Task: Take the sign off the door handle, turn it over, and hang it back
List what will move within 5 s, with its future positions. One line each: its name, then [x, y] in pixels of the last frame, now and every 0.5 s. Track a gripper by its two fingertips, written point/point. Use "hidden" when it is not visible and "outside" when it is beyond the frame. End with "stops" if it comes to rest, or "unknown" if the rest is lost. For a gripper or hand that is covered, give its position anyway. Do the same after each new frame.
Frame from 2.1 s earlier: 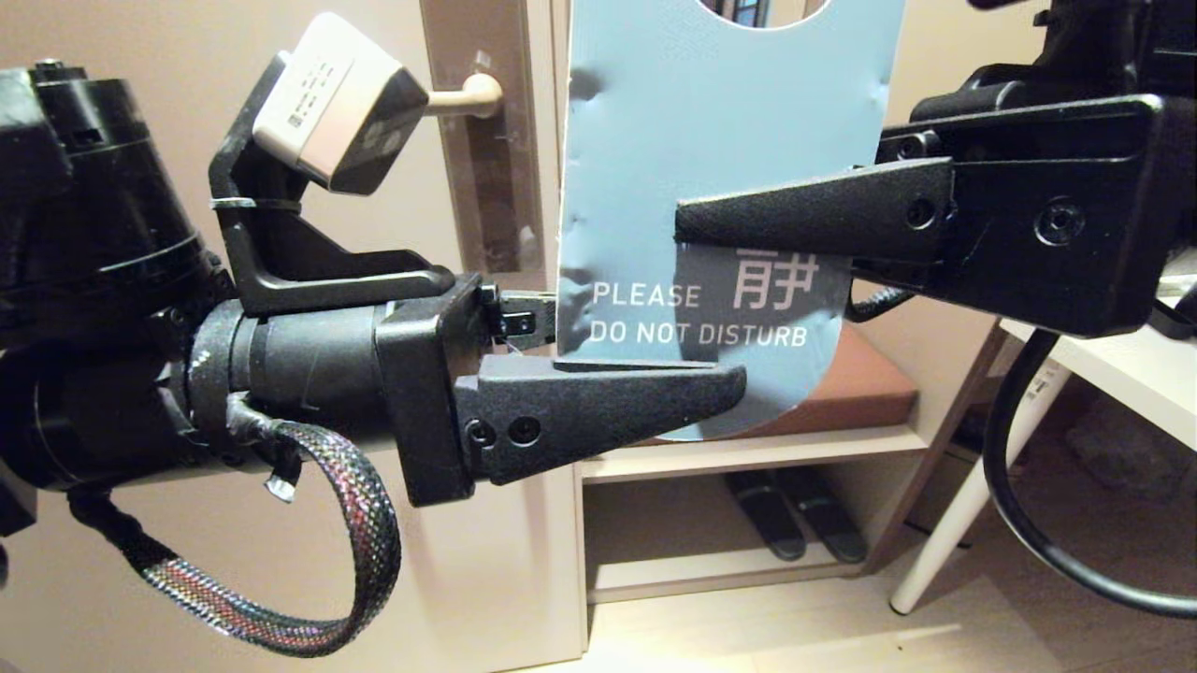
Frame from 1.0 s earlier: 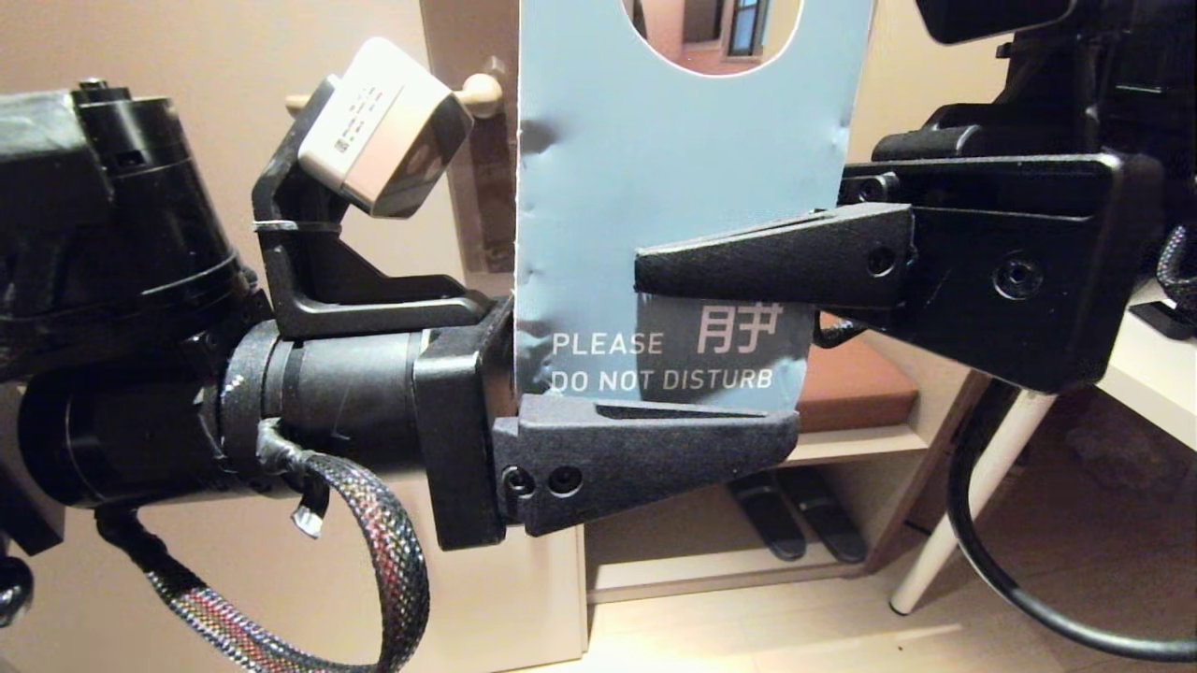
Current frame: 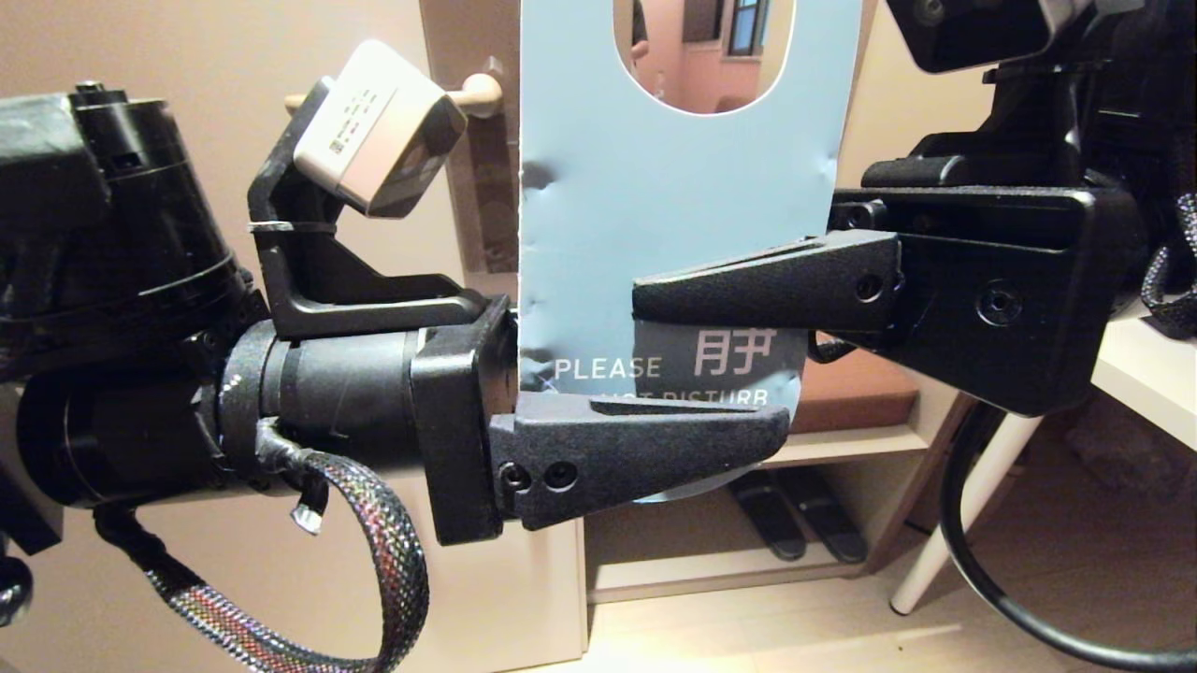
double-sided door hanger sign: [675, 211] [680, 203] [686, 205] [670, 224] [613, 246] [463, 249] [242, 293] [48, 296] [17, 319] [0, 351] [0, 359]
robot's left gripper: [673, 342]/[783, 428] [704, 371]/[727, 389] [716, 380]/[719, 383] [718, 398]/[721, 401] [672, 435]/[674, 438] [569, 422]/[571, 425] [394, 487]/[394, 492] [205, 440]/[205, 443] [143, 476]/[143, 479] [135, 497]/[135, 501] [132, 503]/[132, 507]
robot's right gripper: [618, 285]/[616, 283] [618, 292]/[616, 289] [617, 298]/[615, 295] [655, 364]/[605, 308] [738, 363]/[676, 299] [835, 328]/[796, 283] [904, 332]/[904, 306] [999, 391]/[1000, 390] [1169, 551]/[1171, 550] outside outside

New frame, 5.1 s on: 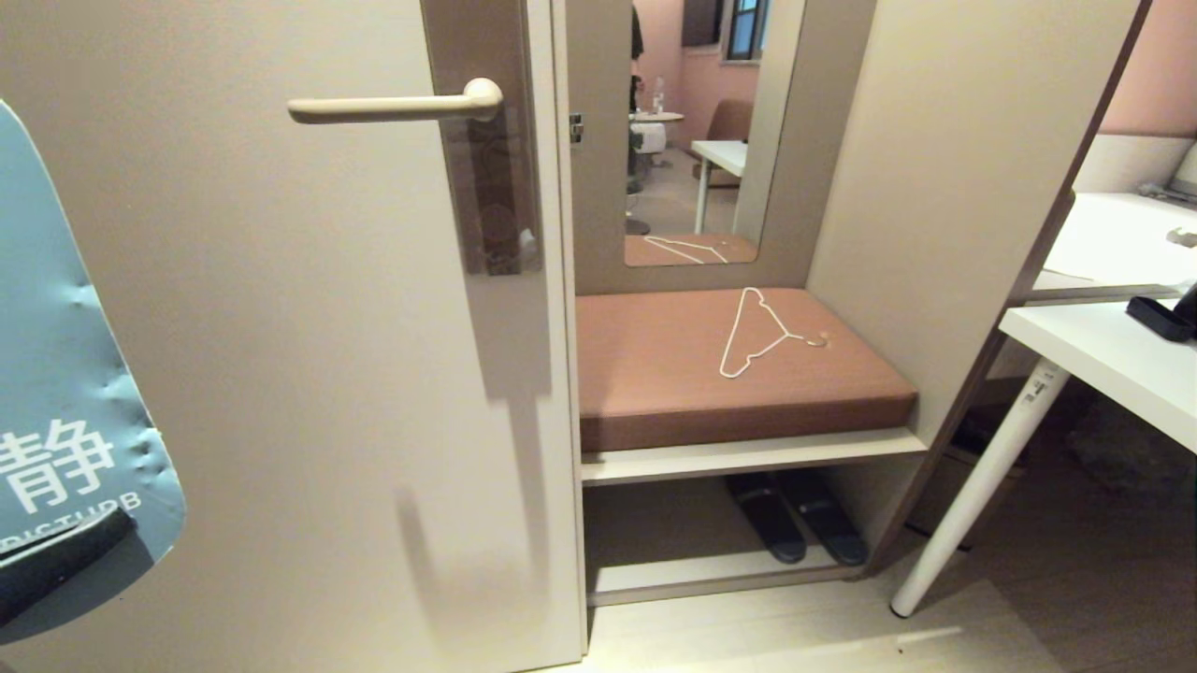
double-sided door hanger sign: [0, 361] [0, 357] [0, 333] [105, 236] [201, 160] [232, 168] [272, 181] [327, 187] [376, 189] [416, 176] [405, 188]
robot's left gripper: [132, 504]/[132, 507] [135, 493]/[136, 496] [140, 448]/[142, 450] [204, 362]/[208, 363] [271, 248]/[274, 248] [269, 263]/[272, 264] [303, 266]/[306, 266] [350, 271]/[352, 272] [391, 275]/[394, 276] [428, 261]/[430, 262] [433, 268]/[441, 272]

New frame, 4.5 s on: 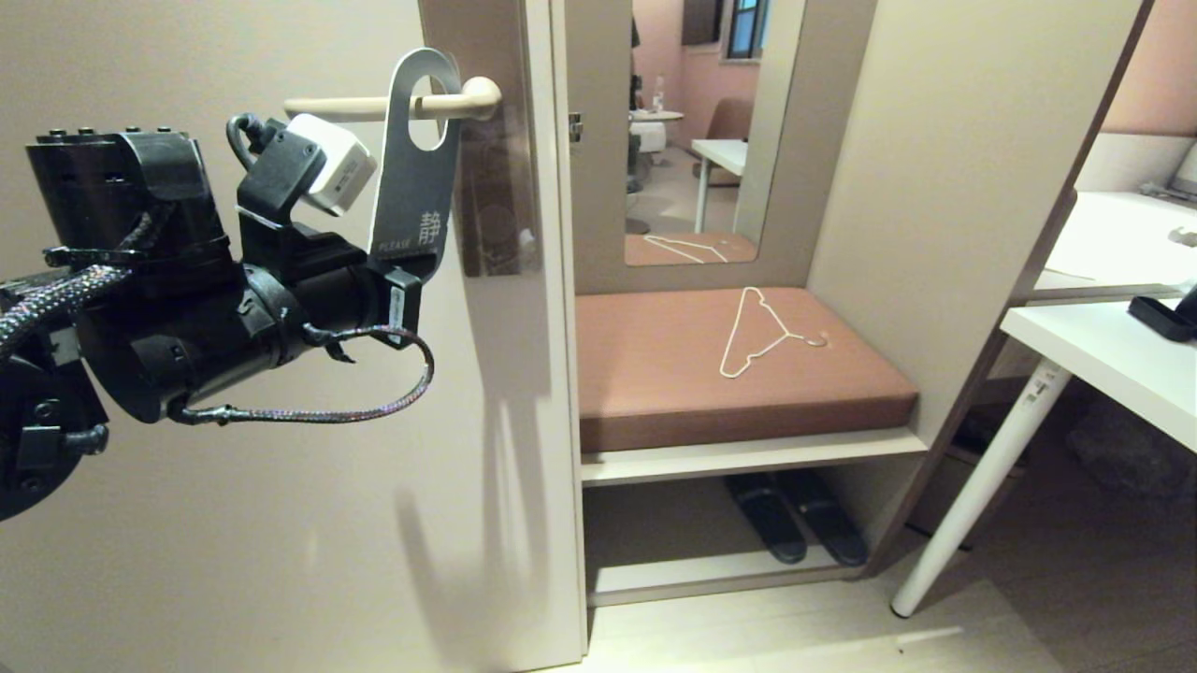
double-sided door hanger sign: [417, 176] [406, 187] [398, 194] [394, 195] [391, 197] [389, 198] [387, 198] [389, 198] [427, 197] [470, 193] [505, 179]
robot's left gripper: [426, 261]/[429, 262] [434, 268]/[438, 269] [412, 263]/[471, 292] [360, 243]/[452, 280] [261, 255]/[374, 295] [235, 254]/[356, 296] [294, 272]/[312, 279] [333, 238]/[336, 238] [408, 206]/[410, 206] [462, 192]/[464, 193] [496, 194]/[498, 194]

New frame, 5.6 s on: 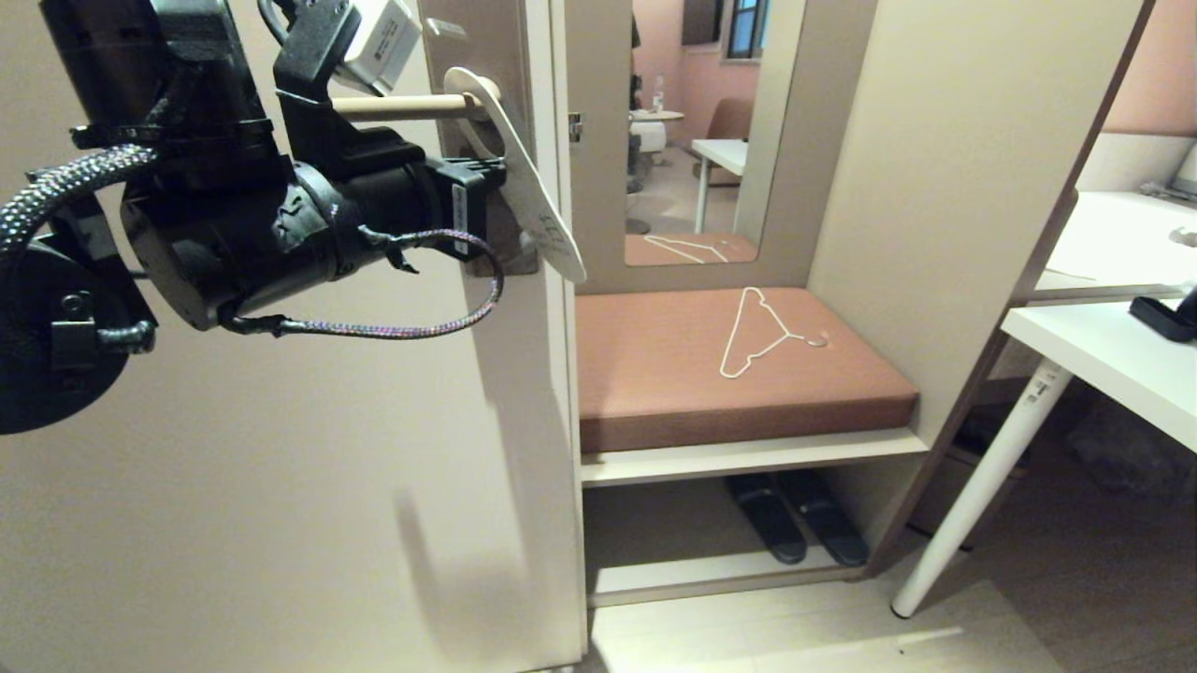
double-sided door hanger sign: [512, 178] [494, 173] [489, 176] [487, 180] stops
robot's left gripper: [500, 174]/[502, 175] [498, 158]/[500, 158] [513, 178]/[515, 178] [519, 165]/[521, 166] [502, 207]/[504, 207] [423, 248]/[425, 249] [235, 226]/[237, 226] [112, 305]/[115, 305] [104, 481]/[107, 482] [91, 639]/[94, 639] outside

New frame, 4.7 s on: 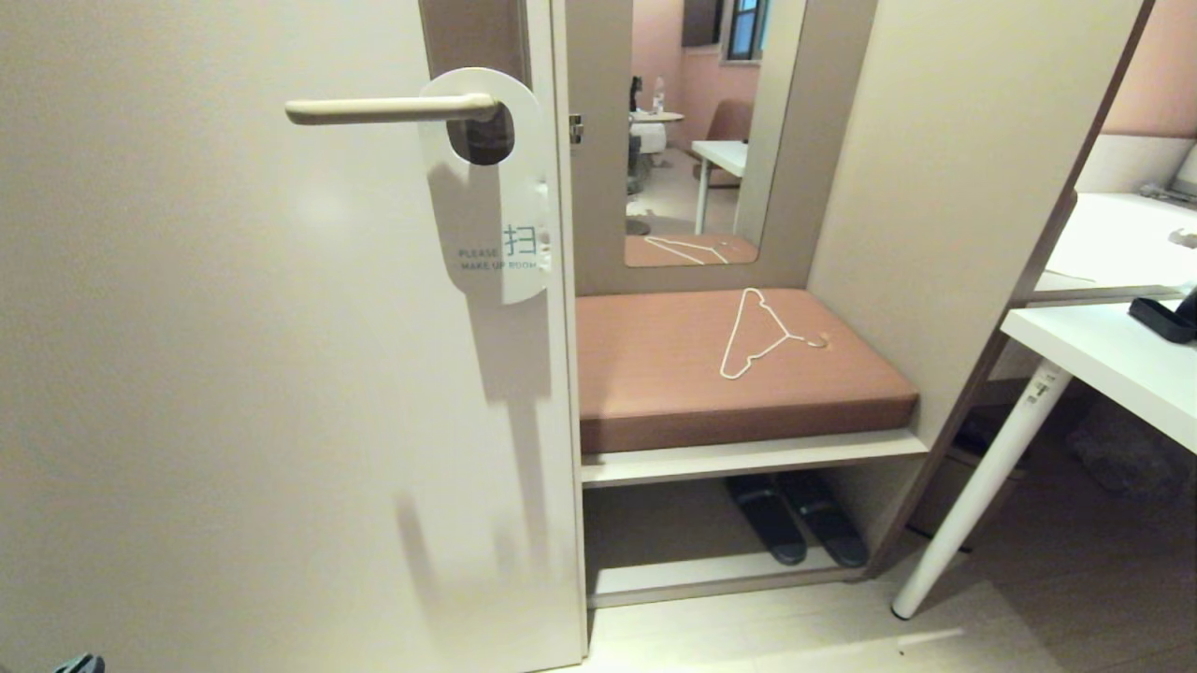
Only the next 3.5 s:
robot's left gripper: [87, 670]/[90, 670] outside outside outside stops

